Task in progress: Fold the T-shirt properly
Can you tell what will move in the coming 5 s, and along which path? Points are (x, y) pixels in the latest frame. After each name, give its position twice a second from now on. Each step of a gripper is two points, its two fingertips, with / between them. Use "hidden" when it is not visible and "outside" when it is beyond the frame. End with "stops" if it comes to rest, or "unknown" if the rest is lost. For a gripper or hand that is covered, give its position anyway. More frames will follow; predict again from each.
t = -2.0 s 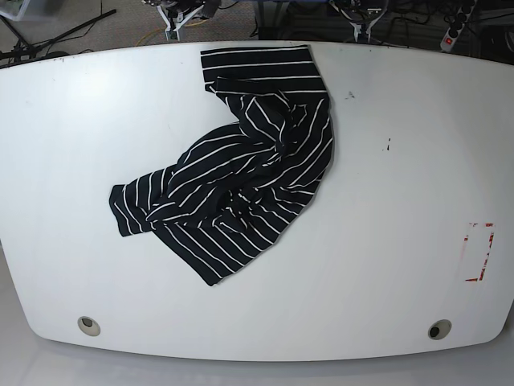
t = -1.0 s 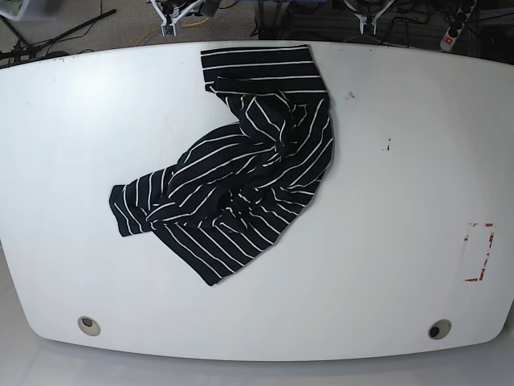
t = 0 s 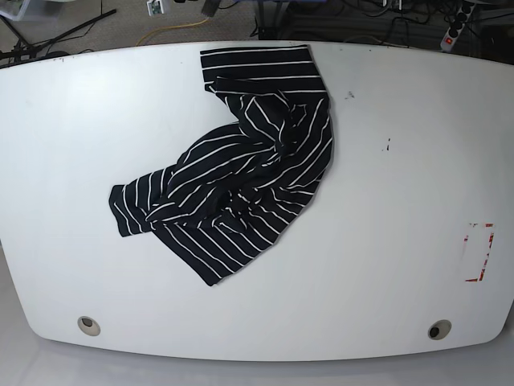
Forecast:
robot's left gripper: outside outside (431, 14)/(391, 14) (418, 63)/(379, 56) (396, 90)/(358, 77) (405, 89)/(367, 77) (414, 89)/(376, 78) (413, 84)/(374, 73) stops
robot's right gripper: outside outside (167, 18)/(154, 21) (163, 58)/(151, 60) (171, 89)/(152, 93) (223, 122)/(201, 135) (269, 147)/(247, 162) (283, 164)/(258, 171) (282, 157)/(257, 162) (284, 155)/(261, 158) (291, 161)/(267, 164)

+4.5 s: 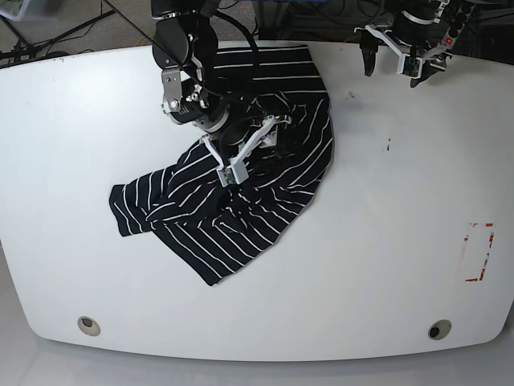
black T-shirt with white stripes: (240, 170) (240, 170) (240, 170) (240, 168) (240, 167) (240, 167) (240, 167) (242, 171) (247, 180) (245, 184) (233, 179)
robot's left gripper: (411, 83)/(373, 73) (411, 83)/(373, 73) (411, 83)/(373, 73) (386, 82)/(348, 69) (343, 83)/(308, 64) (328, 91)/(295, 70) (306, 91)/(285, 77) (313, 90)/(312, 90) (375, 124)/(373, 124) (345, 117)/(344, 116) (300, 94)/(292, 86)
robot's right gripper: (284, 155)/(261, 158) (291, 161)/(267, 164) (272, 163)/(271, 163) (235, 186)/(233, 186) (218, 196)/(217, 197) (220, 190)/(218, 190) (220, 189)/(218, 189) (200, 194)/(198, 194) (171, 222)/(169, 222) (161, 214)/(159, 214) (146, 194)/(145, 194)

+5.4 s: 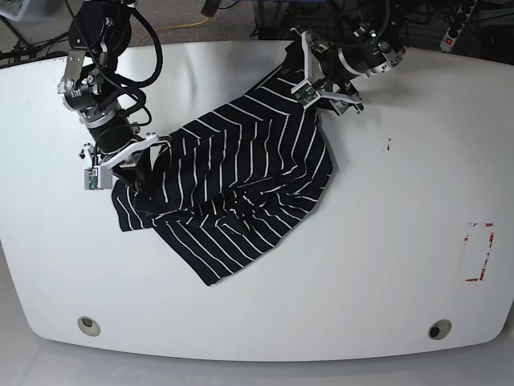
black T-shirt with white stripes: (233, 178) (233, 178) (233, 178) (233, 178) (233, 178) (230, 179) (227, 176) (248, 173) (285, 164) (286, 154) (286, 154)
robot's left gripper: (308, 100)/(286, 74) (352, 161)/(326, 141) (363, 212)/(336, 194) (331, 224)/(307, 211) (308, 237)/(284, 230) (291, 233)/(268, 223) (269, 216)/(267, 215) (316, 202)/(314, 202) (381, 147)/(379, 146) (411, 162)/(380, 147) (440, 233)/(408, 225)

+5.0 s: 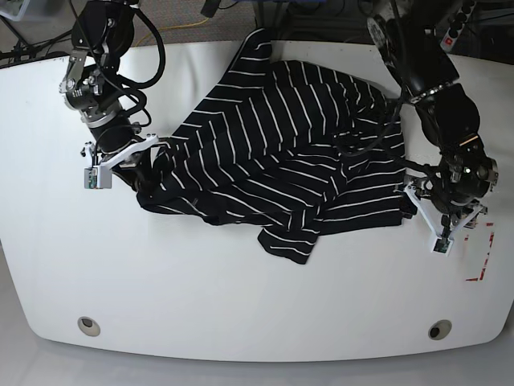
black T-shirt with white stripes: (286, 154) (286, 155) (286, 155) (286, 155) (272, 188) (254, 228) (242, 261) (255, 261) (270, 244) (281, 210) (292, 185)
robot's left gripper: (440, 233)/(408, 225) (421, 233)/(393, 229) (402, 225)/(375, 222) (387, 222)/(385, 222) (410, 227)/(408, 226) (443, 246)/(441, 246) (478, 309)/(476, 309) (495, 324)/(493, 325) (466, 230)/(465, 229) (454, 149)/(453, 149) (468, 115)/(466, 115)
robot's right gripper: (145, 193)/(144, 192) (145, 194)/(144, 194) (144, 194)/(143, 194) (144, 194)/(143, 194) (126, 206)/(125, 206) (103, 267)/(101, 266) (81, 353)/(80, 352) (53, 361)/(52, 361) (80, 258)/(79, 258) (87, 178)/(86, 177) (101, 140)/(100, 140)

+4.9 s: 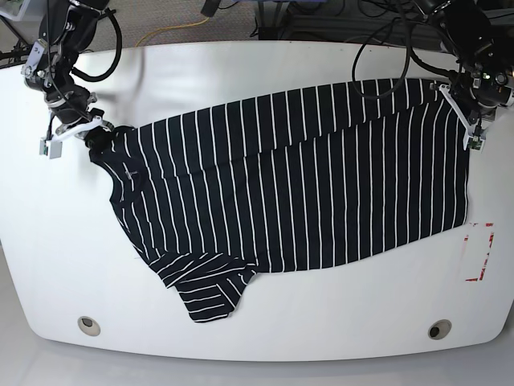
black T-shirt with white stripes: (292, 187) (293, 181) (293, 179) (293, 179) (293, 179) (294, 179) (294, 179) (294, 179) (294, 179) (291, 180) (287, 171)
robot's left gripper: (469, 118)/(467, 117) (483, 120)/(458, 113) (507, 152)/(479, 148) (501, 182)/(473, 178) (499, 194)/(470, 189) (500, 196)/(471, 191) (498, 206)/(464, 206) (482, 208)/(450, 214) (465, 207)/(433, 211) (430, 210)/(429, 210) (434, 201)/(433, 201)
robot's right gripper: (99, 150)/(98, 149) (110, 120)/(100, 112) (104, 164)/(85, 151) (112, 213)/(91, 202) (133, 221)/(110, 217) (151, 222)/(132, 219) (150, 220)/(150, 220) (148, 221)/(147, 221) (148, 222)/(147, 222) (142, 230)/(141, 229) (136, 226)/(135, 226)

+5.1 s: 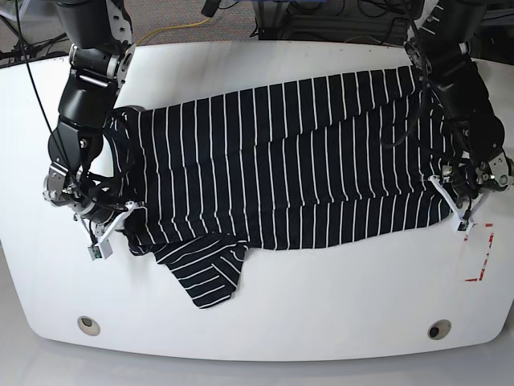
black T-shirt with white stripes: (287, 169) (291, 218) (295, 290) (293, 320) (281, 281) (256, 220) (259, 190) (266, 171) (273, 157) (273, 145) (273, 142)
robot's left gripper: (440, 199)/(439, 199) (442, 246)/(441, 246) (489, 329)/(487, 329) outside (468, 319)/(467, 318) (438, 217)/(437, 216) (441, 155)/(439, 154) (457, 133)/(456, 133) (460, 121)/(458, 121) (462, 114)/(460, 113) (499, 133)/(468, 116)
robot's right gripper: (134, 229)/(133, 229) (116, 261)/(115, 261) (78, 351)/(76, 351) outside (39, 312)/(38, 312) (88, 220)/(87, 220) (107, 155)/(106, 156) (110, 125)/(109, 125) (125, 104)/(124, 104) (119, 88)/(115, 89) (120, 82)/(99, 90)

